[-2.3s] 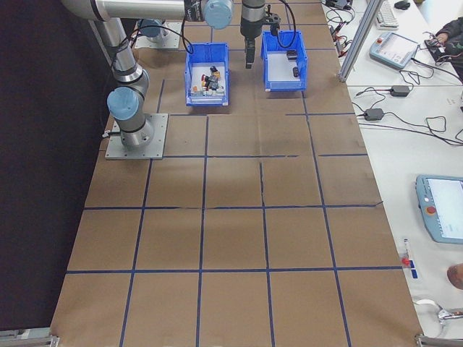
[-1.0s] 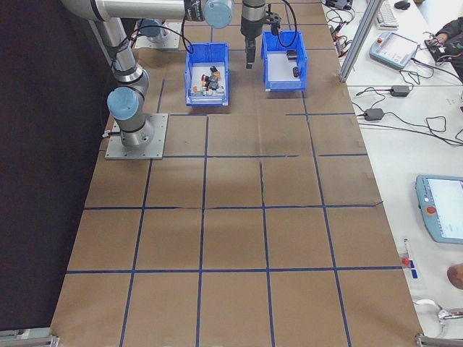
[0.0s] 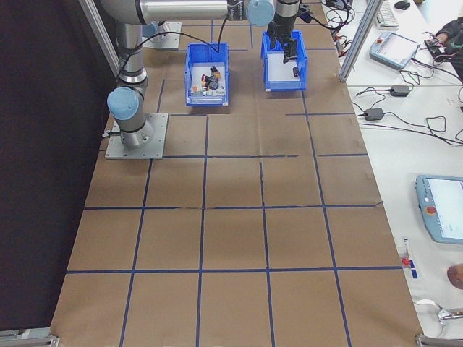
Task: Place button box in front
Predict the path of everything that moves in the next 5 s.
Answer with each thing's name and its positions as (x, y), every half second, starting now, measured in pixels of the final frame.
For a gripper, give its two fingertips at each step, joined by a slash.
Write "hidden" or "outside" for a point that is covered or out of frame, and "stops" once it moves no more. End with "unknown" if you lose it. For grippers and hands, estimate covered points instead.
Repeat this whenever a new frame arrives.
blue bin with colorful buttons: (207, 74) (207, 74) (207, 74) (207, 74) (207, 74) (207, 74) (207, 74) (207, 74) (209, 70) (208, 58) (210, 43)
blue bin with black parts: (284, 61) (284, 61) (284, 61) (284, 61) (284, 61) (284, 61) (284, 61) (284, 61) (285, 61) (290, 59) (297, 60)
left gripper: outside outside outside (181, 44)/(202, 44) (181, 52)/(201, 52) (181, 60)/(201, 60) (182, 65)/(199, 65) (184, 69)/(197, 69) (186, 65)/(194, 65) (187, 52)/(191, 52) (190, 35)/(194, 36)
right gripper: (287, 61)/(272, 49) (288, 50)/(271, 43) (289, 40)/(270, 36) (287, 36)/(267, 35) (280, 42)/(261, 42) (273, 48)/(255, 48) (271, 50)/(256, 50) (270, 50)/(258, 50) (269, 48)/(262, 48) (273, 45)/(269, 45) (279, 46)/(274, 46)

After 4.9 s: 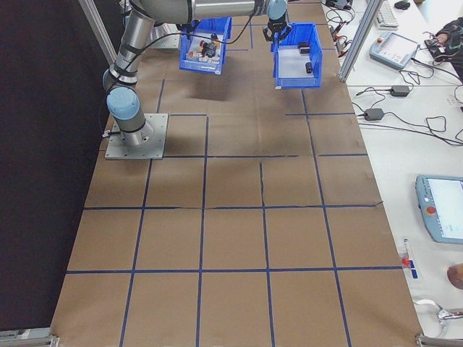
blue bin with colorful buttons: (205, 45) (227, 36) (249, 27) (268, 33) (285, 45) (300, 56) (296, 64) (294, 69) stops
blue bin with black parts: (297, 56) (298, 77) (300, 97) (292, 108) (280, 114) (269, 119) (264, 119) (259, 115) (252, 104) (246, 94) (240, 88)
left gripper: (186, 37)/(190, 38) (206, 28)/(210, 29) (225, 20)/(230, 20) (244, 27)/(248, 27) (262, 40)/(267, 40) (278, 53)/(283, 53) (272, 58)/(282, 58) (268, 61)/(282, 61) outside outside outside
right gripper: (279, 42)/(274, 42) (279, 60)/(275, 60) (280, 78)/(275, 78) (271, 89)/(266, 89) (257, 95)/(252, 95) (245, 101)/(240, 101) (241, 101)/(236, 101) (237, 97)/(232, 97) (231, 87)/(226, 87) (225, 77)/(220, 77) (219, 73)/(214, 73)

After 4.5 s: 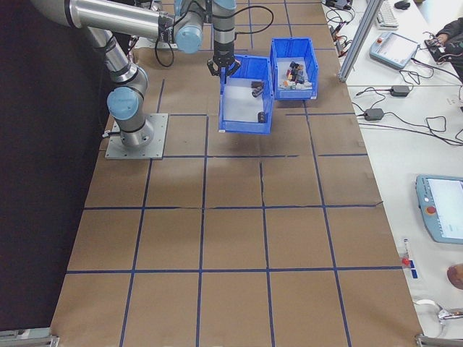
blue bin with black parts: (246, 95) (240, 88) (234, 82) (230, 80) (228, 79) stops
right gripper: (226, 77)/(221, 77) (219, 73)/(215, 73) (213, 69)/(209, 69) (211, 66)/(206, 66) (210, 65)/(205, 65) (209, 64)/(204, 64) (216, 59)/(205, 59) (225, 53)/(208, 53) (240, 56)/(221, 52) (250, 62)/(237, 55) (253, 66)/(249, 57)

